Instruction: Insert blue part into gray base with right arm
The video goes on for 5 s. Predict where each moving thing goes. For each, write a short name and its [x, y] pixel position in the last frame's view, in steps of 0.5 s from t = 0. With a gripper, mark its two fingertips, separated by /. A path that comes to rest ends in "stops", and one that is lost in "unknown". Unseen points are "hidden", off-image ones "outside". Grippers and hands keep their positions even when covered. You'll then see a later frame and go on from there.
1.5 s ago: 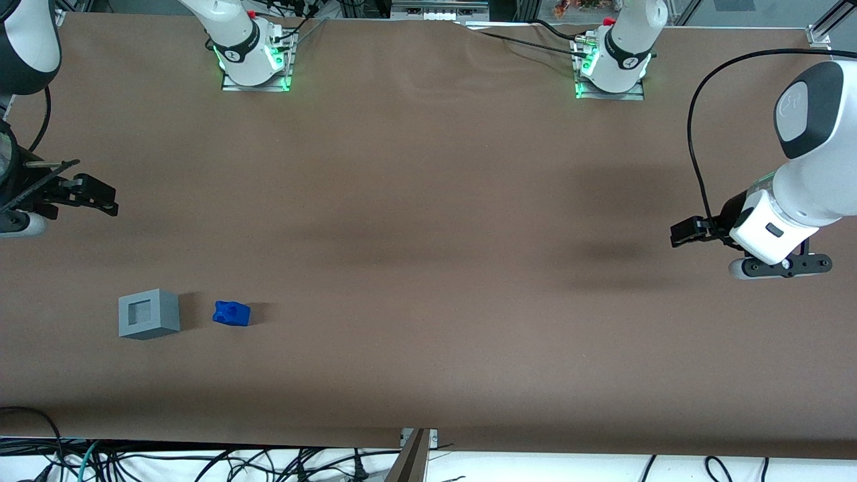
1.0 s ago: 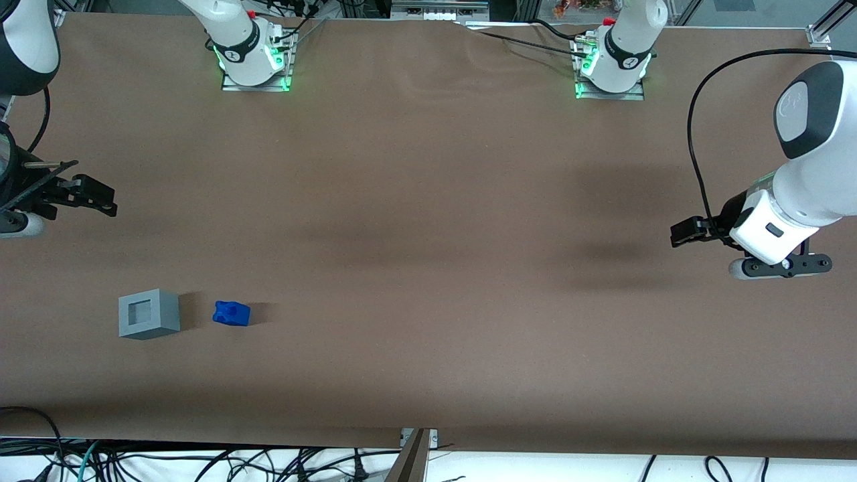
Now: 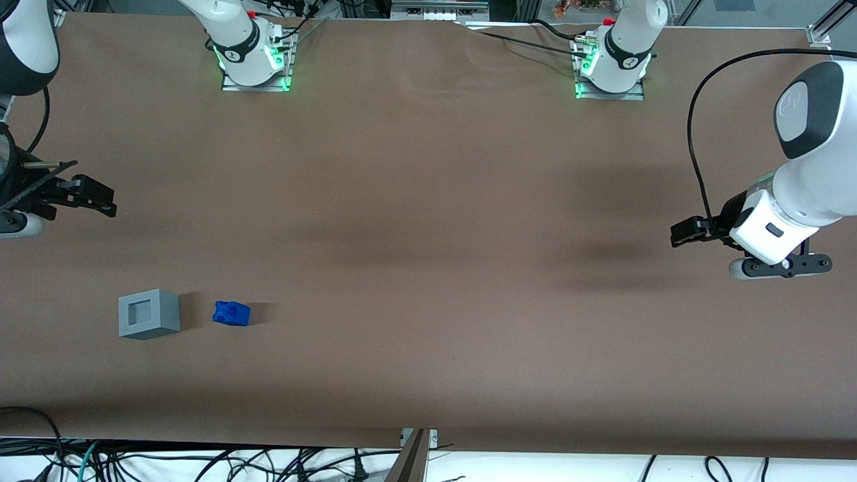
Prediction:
blue part: [232, 313] [232, 313] [232, 313] [232, 313] [232, 313] [232, 313] [232, 313] [233, 315] [184, 313] [160, 314] [137, 314]
gripper: [57, 216]/[112, 213] [57, 216]/[112, 213] [58, 216]/[112, 213] [98, 256]/[148, 252] [169, 301]/[211, 298] [198, 314]/[236, 313] [206, 321]/[242, 320] [219, 324]/[240, 323] [169, 324]/[192, 321] [115, 324]/[139, 317] [107, 328]/[131, 321]

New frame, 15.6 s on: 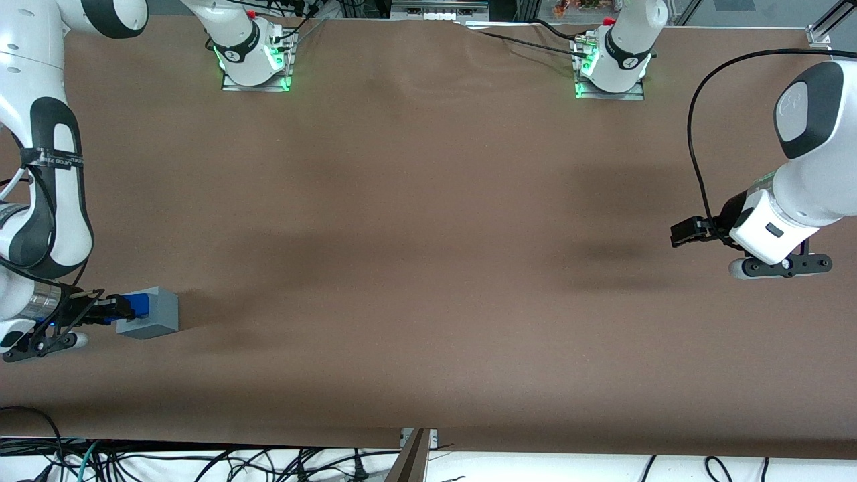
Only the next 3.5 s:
gripper: [113, 322]/[134, 316] [113, 325]/[134, 320] [112, 332]/[134, 327] [106, 335]/[136, 328] [100, 335]/[140, 324] [103, 312]/[145, 305] [71, 260]/[120, 251] [30, 216]/[88, 208]

